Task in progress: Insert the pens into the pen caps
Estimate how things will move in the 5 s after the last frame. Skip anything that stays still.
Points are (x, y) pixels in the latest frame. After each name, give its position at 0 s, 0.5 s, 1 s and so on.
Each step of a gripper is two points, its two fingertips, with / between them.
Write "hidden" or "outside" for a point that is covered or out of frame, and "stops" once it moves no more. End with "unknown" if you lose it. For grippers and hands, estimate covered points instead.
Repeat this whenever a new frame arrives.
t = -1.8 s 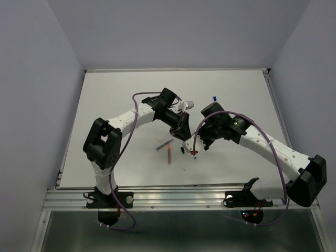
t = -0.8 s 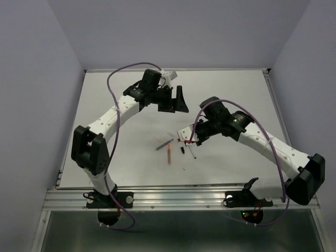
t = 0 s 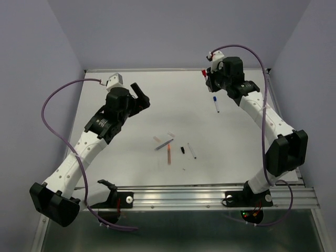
white marker with red cap: (207, 82) (223, 93) (223, 100) stops
robot's left gripper: (131, 106)/(148, 98) (130, 112)/(146, 104) (131, 115)/(147, 108) (132, 116)/(148, 108) (132, 116)/(148, 108) (121, 111)/(138, 102) (124, 111)/(141, 104) (132, 124)/(148, 119) (133, 131)/(149, 125) (135, 131)/(151, 126) (140, 136)/(156, 131)
robot's right gripper: (206, 82)/(206, 82) (224, 96)/(224, 96) (222, 102)/(223, 102) (220, 103)/(224, 103) (221, 102)/(227, 102) (240, 73)/(260, 76) (222, 87)/(238, 90) (191, 125)/(207, 124) (189, 156)/(204, 151) (188, 153)/(198, 149) (189, 152)/(192, 151)

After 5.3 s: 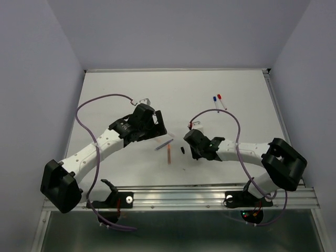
white marker with black tip: (195, 152) hidden hidden hidden hidden hidden hidden (198, 134) (195, 126) (194, 120) (194, 118)
black pen cap: (183, 150) (183, 150) (183, 150) (183, 150) (183, 150) (183, 150) hidden hidden hidden (189, 104) (189, 105)
robot's left gripper: (149, 135)/(166, 131) (167, 138)/(184, 135) (176, 148)/(190, 145) (179, 150)/(189, 148) (180, 150)/(187, 149) (181, 150)/(184, 149) (187, 127)/(190, 126) (187, 93)/(190, 92) (187, 102)/(190, 101) stops
robot's right gripper: (194, 152)/(195, 152) (226, 135)/(227, 135) (230, 135)/(232, 135) (231, 134)/(232, 134) (231, 133)/(232, 134) (231, 133)/(232, 133) (224, 130)/(225, 130) (198, 134)/(199, 134) (191, 124)/(192, 123) (193, 120)/(194, 119) (193, 118)/(194, 118)

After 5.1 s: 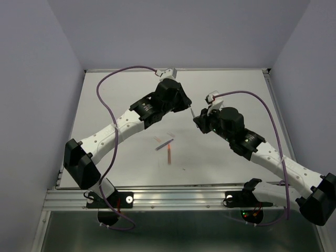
white marker with black tip: (194, 118) (193, 116) (192, 116) (191, 115) (190, 116) (190, 116) (190, 115) (190, 114) (190, 114) (190, 114) (190, 110)
robot's right gripper: (194, 118)/(195, 117) (192, 116)/(193, 116) (191, 117)/(192, 116) (190, 116)/(192, 115) (190, 115)/(191, 115) (190, 117)/(191, 117) (190, 116)/(191, 115) (189, 115)/(190, 114) (189, 115)/(190, 115) (189, 115)/(190, 114) (190, 110)/(191, 109)

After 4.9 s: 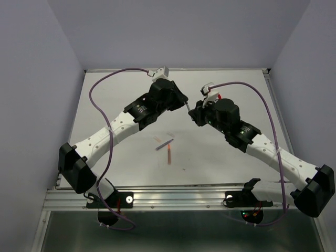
white marker with black tip: (190, 111) (193, 108) (194, 100) (194, 91) (198, 75) (208, 49) (220, 79) (215, 91) (209, 103) (211, 104) (212, 105)
black pen cap: (186, 101) (189, 97) (189, 88) (190, 79) (197, 63) (212, 37) (222, 69) hidden hidden hidden (212, 99)
robot's left gripper: (184, 99)/(187, 98) (188, 96)/(191, 96) (189, 89)/(192, 88) (189, 83)/(191, 82) (199, 114)/(199, 114) (193, 112)/(193, 112) (154, 92)/(161, 90) (139, 98)/(156, 91) (137, 105)/(154, 98) (137, 110)/(153, 103) (140, 120)/(156, 114)
robot's right gripper: (189, 111)/(190, 110) (192, 107)/(193, 106) (193, 98)/(194, 97) (191, 89)/(193, 89) (202, 50)/(203, 50) (206, 50)/(207, 49) (218, 81)/(220, 81) (211, 102)/(212, 101) (210, 104)/(211, 104) (207, 104)/(216, 103) (215, 86)/(233, 89)

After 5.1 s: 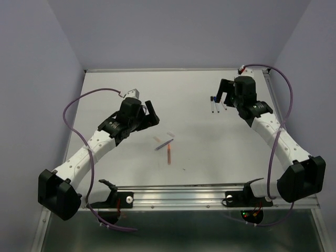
purple pen: (164, 144) (164, 144) (164, 144) (164, 144) (164, 144) (165, 145) (167, 145) hidden (147, 130) (147, 137) (150, 139)
robot's left gripper: (142, 124)/(159, 119) (152, 141)/(168, 141) (151, 144)/(164, 145) (155, 144)/(165, 146) (157, 144)/(164, 146) (163, 145)/(165, 146) (164, 146)/(166, 147) (156, 127)/(158, 127) (145, 133)/(147, 133) (146, 140)/(148, 140) (148, 142)/(150, 142)
robot's right gripper: (218, 94)/(236, 98) (219, 109)/(237, 112) (216, 112)/(233, 115) (216, 113)/(233, 115) (216, 113)/(233, 116) (216, 113)/(234, 116) (215, 113)/(233, 115) (200, 122)/(217, 119) (167, 136)/(180, 127) (167, 135)/(173, 130) (168, 134)/(171, 132)

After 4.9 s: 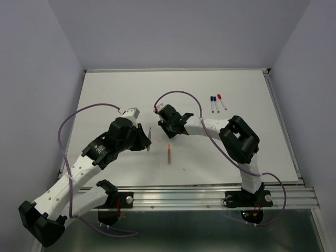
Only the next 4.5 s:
purple pen: (149, 139) (154, 138) (165, 131) (170, 125) (170, 125) (170, 125) (170, 124) stops
translucent lilac pen cap: hidden hidden (178, 99) (175, 103) stops
robot's left gripper: (148, 142)/(150, 142) (154, 140)/(156, 140) (164, 133)/(166, 133) (169, 127)/(171, 127) (169, 127)/(171, 128) (169, 127)/(171, 127) (169, 126)/(171, 127) stops
robot's right gripper: (168, 134)/(171, 132) (171, 126)/(172, 125) (179, 94)/(180, 94) (175, 98)/(176, 98) (172, 100)/(173, 100) (171, 101)/(172, 101) (171, 102)/(172, 102) (169, 104)/(171, 104) (176, 96)/(178, 97) (172, 99)/(173, 99)

